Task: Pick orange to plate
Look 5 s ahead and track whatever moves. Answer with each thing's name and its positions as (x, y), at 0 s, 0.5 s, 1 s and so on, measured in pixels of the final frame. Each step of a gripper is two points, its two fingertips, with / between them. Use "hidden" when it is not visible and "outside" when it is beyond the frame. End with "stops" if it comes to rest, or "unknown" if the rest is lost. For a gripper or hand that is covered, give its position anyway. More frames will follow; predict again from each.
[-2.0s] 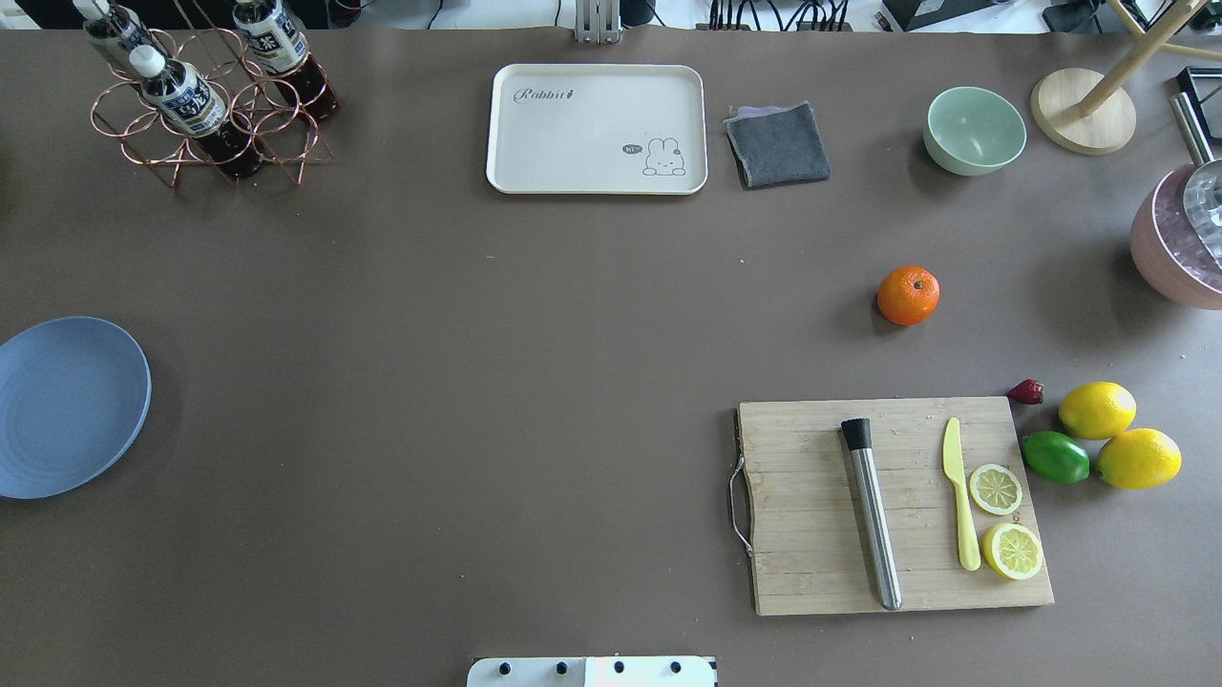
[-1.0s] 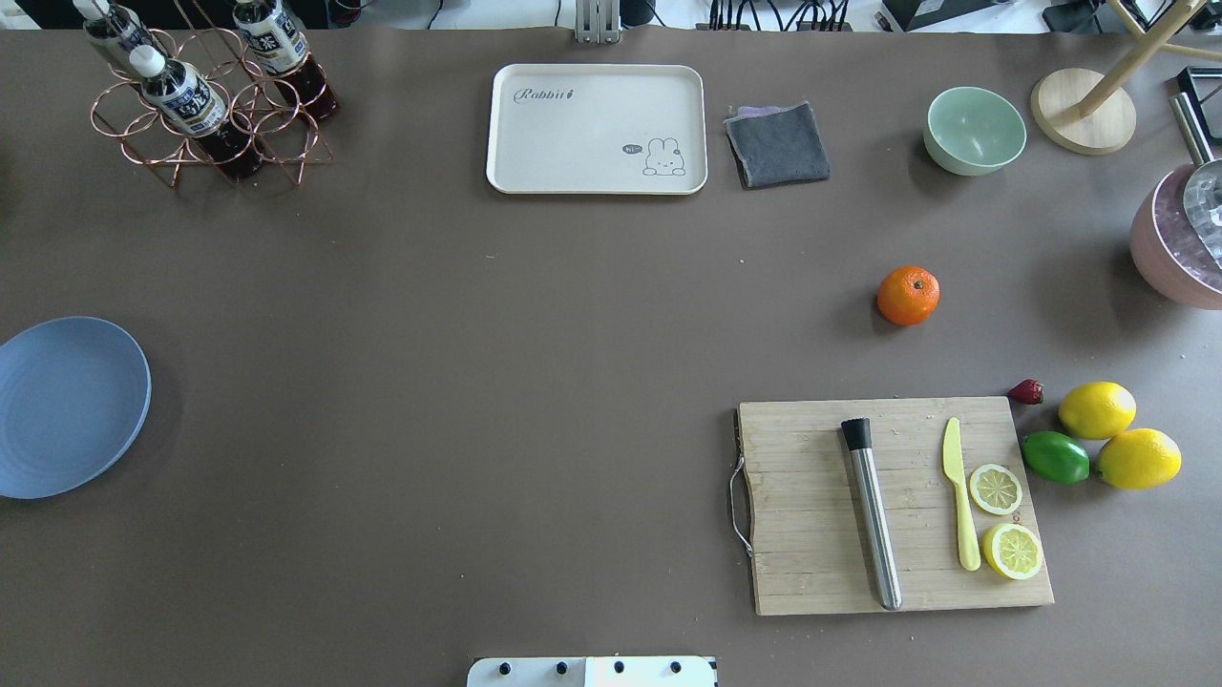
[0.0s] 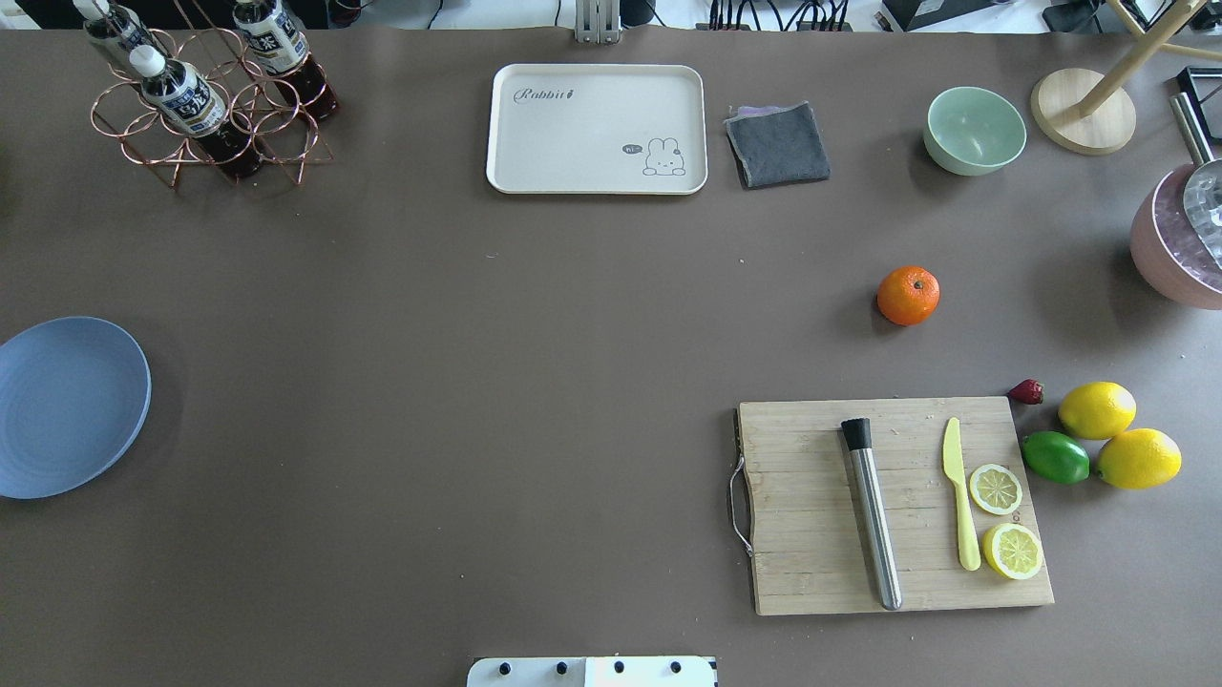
blue plate: (55, 408) (55, 408) (55, 408) (55, 408) (55, 408) (57, 426) (153, 403) (292, 360) (433, 328) (574, 349) (587, 348)
robot's left gripper: outside outside outside outside outside outside (42, 373)/(43, 373) (165, 319)/(167, 319) (363, 333)/(366, 333) (490, 355)/(492, 354) (506, 351)/(512, 350)

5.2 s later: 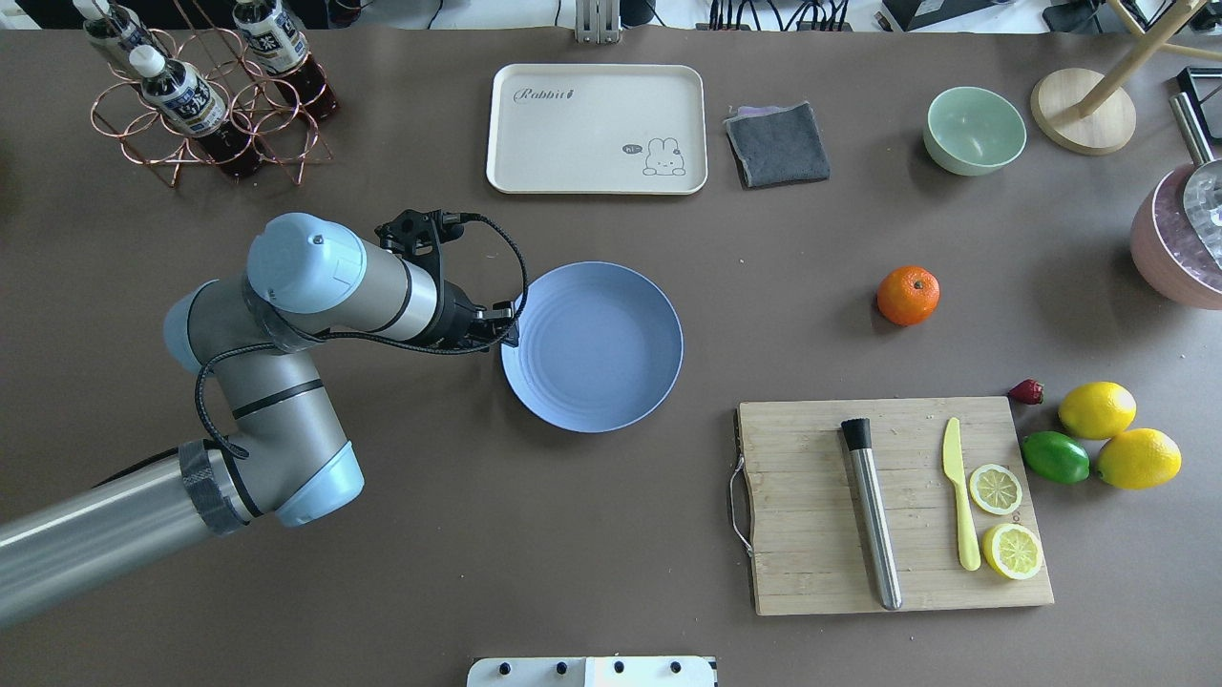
orange: (909, 296) (909, 296) (909, 296) (909, 296) (909, 296) (909, 296) (909, 296) (911, 296) (897, 292) (787, 300) (668, 317)
robot's left gripper: (494, 345)/(516, 341) (385, 297)/(443, 285) (198, 233)/(258, 235) outside outside outside outside stops
robot's right gripper: outside (1151, 269)/outside (987, 249)/(1061, 250) (902, 239)/(973, 241) (884, 261)/(952, 260) (889, 279)/(955, 276) (875, 288)/(942, 286) (874, 296)/(940, 294) (871, 298)/(924, 297) (778, 268)/(833, 277) (638, 309)/(691, 327)

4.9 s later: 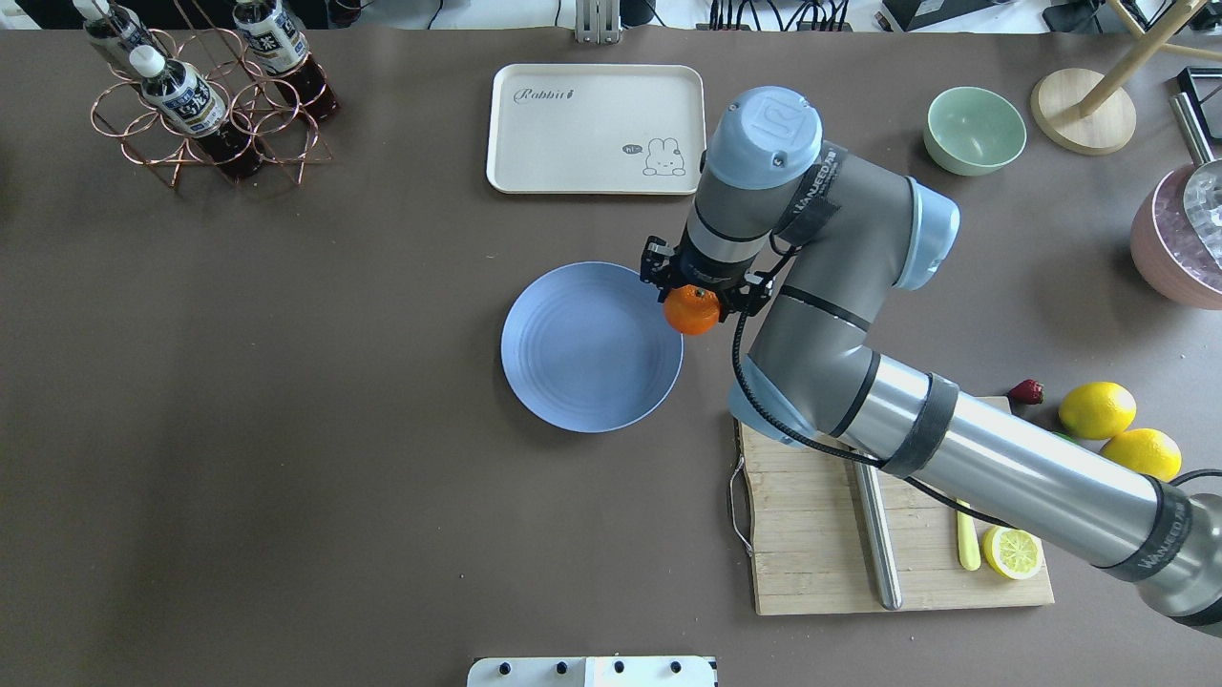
orange: (693, 307) (595, 347) (579, 353) (584, 347) stops
robot's right gripper: (667, 297)/(720, 314) (572, 337)/(623, 356) (560, 342)/(612, 361) (581, 293)/(647, 315) (763, 217)/(837, 228) (973, 185)/(1052, 180) (1216, 239)/outside outside outside outside outside

